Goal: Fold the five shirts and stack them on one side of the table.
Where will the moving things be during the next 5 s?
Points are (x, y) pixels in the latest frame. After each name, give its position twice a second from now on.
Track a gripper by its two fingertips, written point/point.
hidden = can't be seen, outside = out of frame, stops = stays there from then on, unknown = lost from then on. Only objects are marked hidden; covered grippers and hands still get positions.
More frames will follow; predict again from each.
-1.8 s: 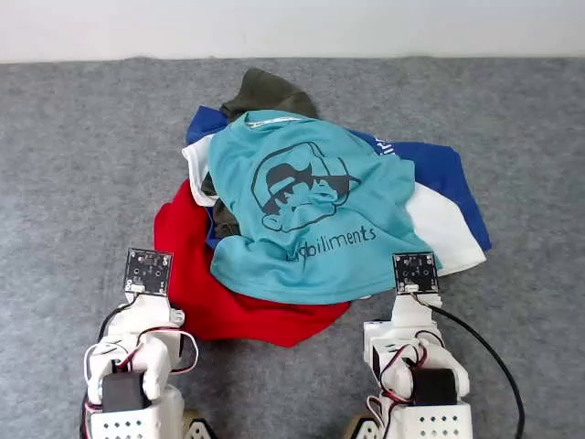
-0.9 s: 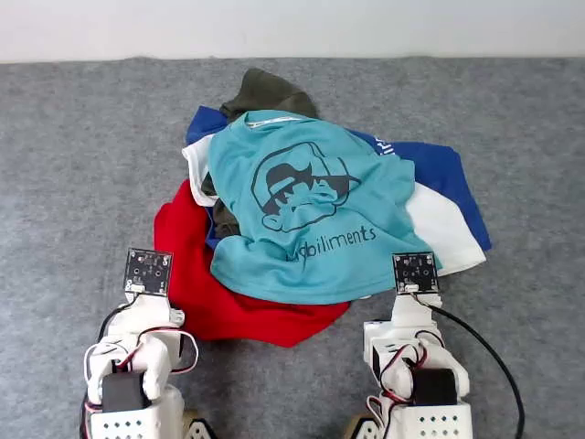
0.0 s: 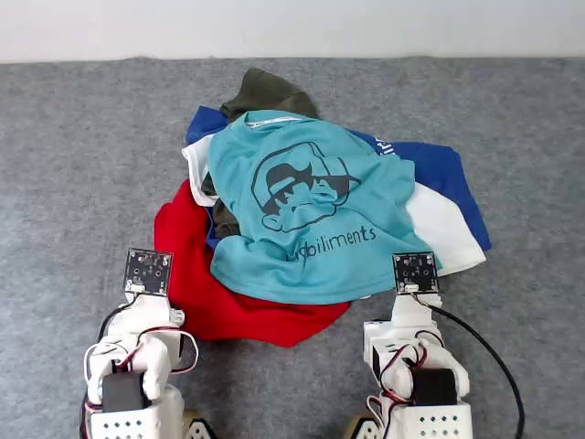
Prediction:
left gripper: (157, 316)/(163, 317) (157, 316)/(163, 317) (157, 316)/(163, 317) (157, 316)/(163, 317) (157, 316)/(163, 317) (157, 316)/(163, 317) (157, 316)/(163, 317) (149, 268)/(156, 273) (169, 237)/(185, 253) (212, 239)/(250, 272) (235, 241)/(270, 271)
right gripper: (400, 316)/(394, 316) (400, 316)/(394, 316) (400, 316)/(393, 316) (399, 305)/(392, 305) (408, 277)/(400, 279) (426, 258)/(419, 258) (428, 273)/(420, 273) (451, 289)/(443, 288) (461, 297)/(454, 295) (462, 301)/(455, 300) (462, 304)/(454, 302)

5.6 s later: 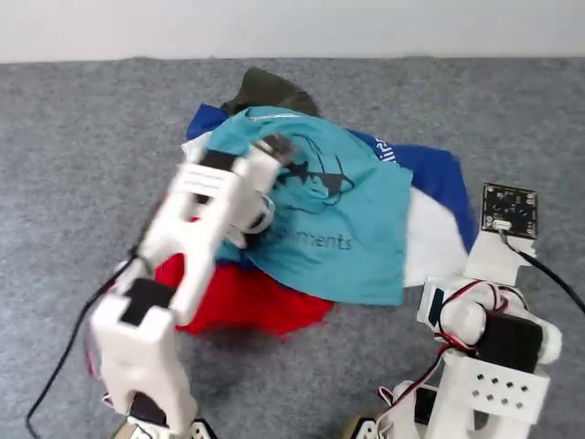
teal printed shirt: (309, 209) (177, 203) (44, 256) (22, 289) (21, 293) (21, 295) (22, 299) stops
blue shirt: (340, 190) (242, 236) (126, 276) (80, 298) stops
white shirt: (334, 210) (187, 256) (50, 325) (20, 366) (20, 366) (20, 367) (19, 373) (18, 380) stops
dark olive shirt: (261, 144) (217, 135) (91, 177) (48, 199) stops
red shirt: (261, 249) (212, 218) (208, 209) stops
left gripper: (245, 234)/(252, 241) (97, 178)/(106, 181) outside outside outside outside outside outside outside (14, 299)/(73, 301) (55, 263)/(122, 270)
right gripper: (462, 304)/(454, 302) (462, 304)/(454, 302) (462, 304)/(454, 302) (462, 304)/(454, 302) (461, 303)/(454, 302) (459, 300)/(451, 300) (449, 289)/(441, 290) (439, 278)/(431, 280) (429, 256)/(422, 258) (394, 228)/(386, 232) (354, 200)/(343, 207)

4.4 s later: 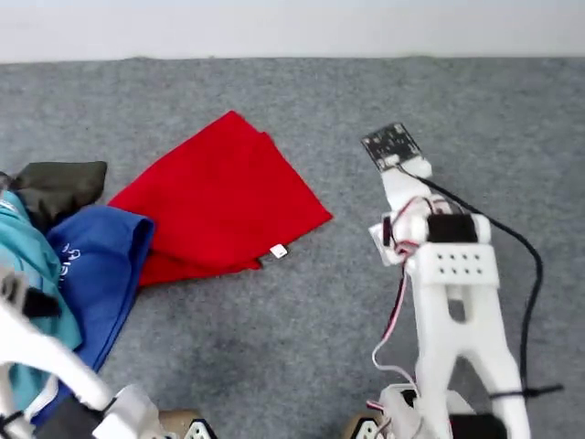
red shirt: (207, 209) (207, 209) (207, 209) (209, 210) (226, 213) (267, 214) (309, 216) (310, 214) (309, 205) (314, 188) (296, 230)
left gripper: (2, 309)/(59, 309) (60, 261)/(127, 270) (36, 271)/(102, 270) (16, 279)/(82, 271) (30, 275)/(95, 271) (98, 256)/(157, 273) (166, 237)/(218, 275) (212, 253)/(243, 283) (203, 232)/(210, 238) (152, 204)/(161, 211) (156, 220)/(164, 227)
right gripper: (403, 235)/(396, 239) (358, 199)/(347, 206) (337, 203)/(327, 210) (323, 209)/(314, 215) (349, 213)/(341, 218) (415, 200)/(408, 205) (481, 187)/(474, 192) (481, 178)/(475, 184) (497, 158)/(490, 164) (527, 134)/(520, 141) (465, 156)/(457, 163)

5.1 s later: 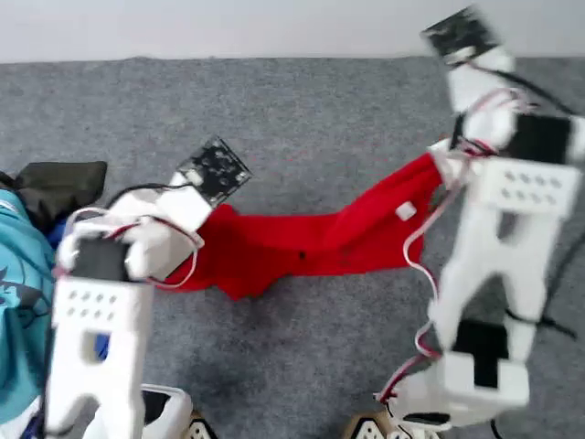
red shirt: (291, 241) (287, 241) (288, 240) (288, 239) (288, 238) (288, 236) (285, 238) (279, 243) (277, 257) (277, 272) (271, 276)
left gripper: (159, 224)/(167, 231) (168, 202)/(194, 221) (190, 203)/(232, 238) (205, 257)/(241, 295) (219, 269)/(245, 298) (229, 272)/(240, 283) (203, 265)/(211, 272) (153, 258)/(161, 264) (126, 271)/(134, 277) (120, 293)/(128, 299) (109, 298)/(117, 303)
right gripper: (448, 163)/(441, 169) (428, 172)/(421, 178) (428, 177)/(420, 183) (439, 183)/(432, 188) (441, 184)/(434, 189) (441, 184)/(434, 189) (443, 195)/(436, 201) (447, 219)/(439, 226) (427, 280)/(420, 288) (419, 300)/(404, 322) (395, 316)/(379, 347)

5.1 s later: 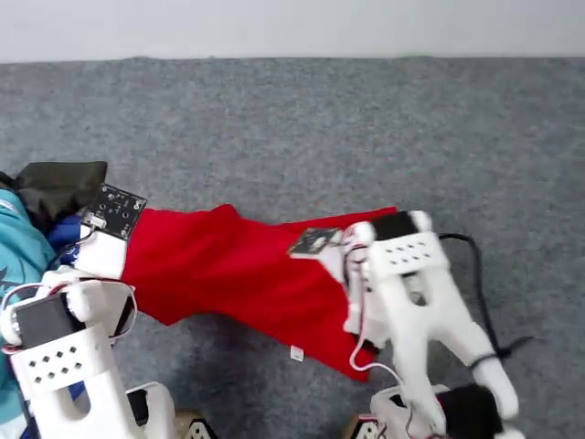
red shirt: (270, 276) (270, 276) (270, 276) (270, 276) (256, 260) (243, 240) (261, 205) (245, 240) (255, 266) (279, 259) (282, 247)
left gripper: (106, 298)/(114, 304) (108, 298)/(116, 304) (108, 298)/(116, 304) (108, 298)/(116, 304) (90, 268)/(99, 273) (46, 208)/(58, 213) (12, 134)/(16, 142) (0, 157)/(0, 166) (42, 151)/(46, 167) (112, 126)/(118, 143) (143, 107)/(145, 121)
right gripper: (388, 322)/(373, 353) (346, 325)/(336, 366) (346, 344)/(338, 380) (343, 355)/(339, 368) (359, 301)/(353, 309) (403, 220)/(393, 232) (485, 141)/(467, 160) (531, 165)/(512, 185) (498, 195)/(484, 210) (455, 169)/(445, 179) (439, 140)/(430, 149)

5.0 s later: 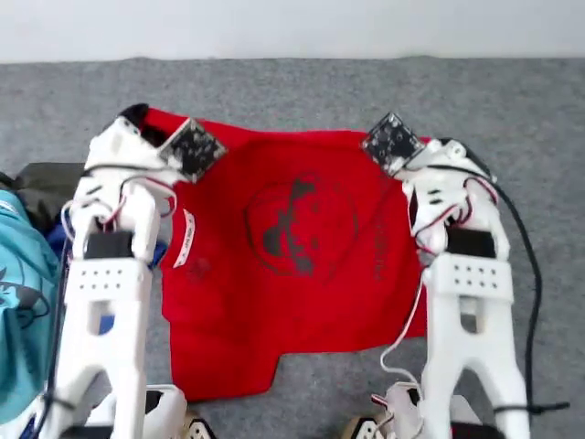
red shirt: (282, 247) (279, 228) (278, 242) (278, 263) (277, 285) (281, 285) (285, 285) stops
left gripper: (143, 107)/(145, 121) (137, 75)/(140, 89) (137, 140)/(143, 157) (139, 230)/(148, 249) (142, 320)/(154, 342) (159, 318)/(167, 349) (177, 316)/(180, 355) (168, 264)/(186, 300) (167, 247)/(186, 275) (171, 243)/(185, 261) (175, 239)/(184, 248)
right gripper: (439, 140)/(430, 149) (424, 111)/(416, 120) (421, 147)/(413, 156) (420, 199)/(413, 208) (419, 252)/(413, 260) (434, 239)/(421, 259) (449, 227)/(430, 258) (445, 204)/(423, 234) (435, 197)/(416, 221) (424, 195)/(410, 211) (413, 193)/(403, 200)

